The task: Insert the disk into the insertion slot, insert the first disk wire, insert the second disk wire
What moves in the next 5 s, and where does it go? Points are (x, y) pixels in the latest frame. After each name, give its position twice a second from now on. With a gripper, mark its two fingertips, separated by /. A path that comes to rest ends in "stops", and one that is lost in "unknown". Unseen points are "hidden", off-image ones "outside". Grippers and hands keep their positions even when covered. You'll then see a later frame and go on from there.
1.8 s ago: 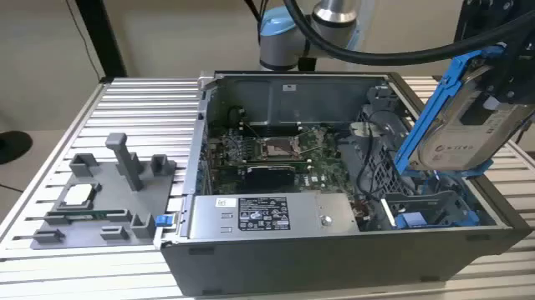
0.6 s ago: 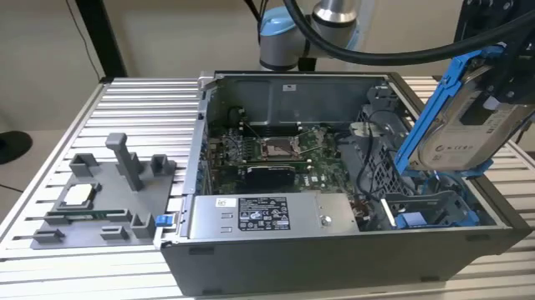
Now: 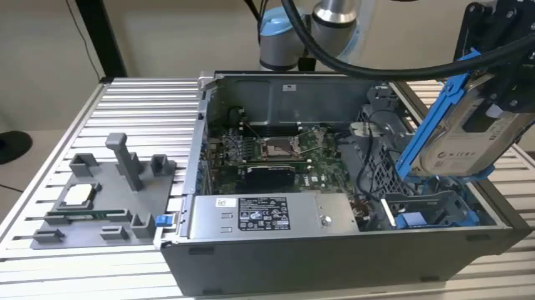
hard disk in blue caddy: (465, 122) (465, 132) (463, 140) (460, 144) (460, 145) (459, 146) (454, 154) (449, 161) (447, 163) (445, 166) (443, 169)
gripper: (470, 122)/(470, 122) (473, 133)/(473, 133) (469, 140)/(469, 140) (467, 143)/(467, 143) (467, 144)/(467, 144) (466, 146)/(466, 146) (461, 152)/(461, 152) (459, 157)/(459, 157) (457, 163)/(457, 163) (454, 166)/(454, 166) (452, 167)/(452, 167)

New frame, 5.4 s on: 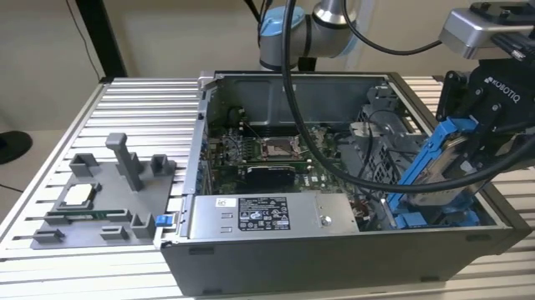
hard disk in blue caddy: (441, 172) (439, 175) (437, 179) (433, 185) (430, 190) (424, 201) (416, 215) (407, 232) stops
gripper: (451, 167)/(451, 167) (448, 169)/(448, 169) (445, 172)/(445, 172) (442, 177)/(442, 177) (439, 181)/(439, 181) (437, 184)/(437, 184) (426, 154)/(461, 206) (431, 146)/(468, 198) (432, 140)/(470, 191) (429, 134)/(465, 183) (426, 131)/(460, 178)

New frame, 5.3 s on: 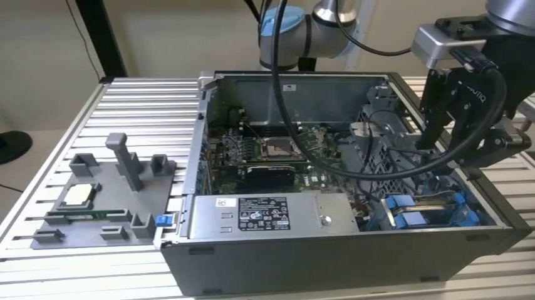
gripper: (424, 132)/(458, 179) (423, 132)/(457, 180) (424, 133)/(460, 180) (422, 133)/(457, 181) (423, 134)/(458, 181) (424, 134)/(458, 181) (436, 162)/(436, 162) stops

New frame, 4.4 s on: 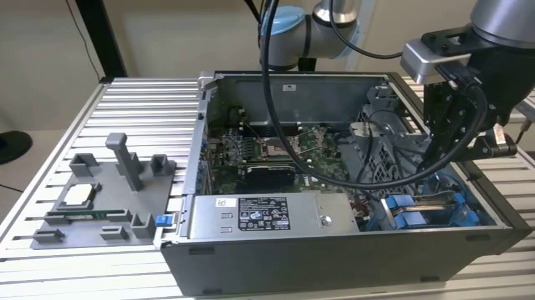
gripper: (438, 162)/(438, 162) (438, 163)/(438, 163) (438, 167)/(438, 167) (438, 171)/(438, 171) (438, 172)/(438, 172) (438, 173)/(438, 173) (438, 173)/(438, 173) (438, 174)/(438, 174) (438, 175)/(438, 175) stops

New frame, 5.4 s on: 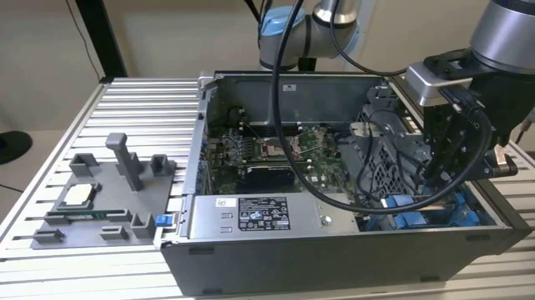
gripper: (439, 179)/(439, 179) (439, 181)/(439, 181) (443, 182)/(443, 182) (449, 183)/(449, 183) stops

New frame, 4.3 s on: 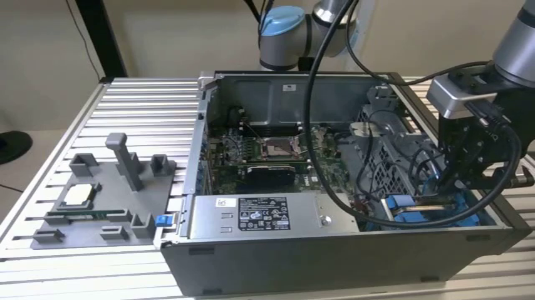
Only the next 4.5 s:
gripper: (450, 186)/(450, 186) (450, 187)/(450, 187) (449, 187)/(449, 187) (448, 188)/(448, 188) (446, 189)/(446, 189) (446, 190)/(446, 190) (445, 190)/(445, 190) (445, 191)/(445, 191) (443, 193)/(443, 193) (441, 197)/(441, 197)

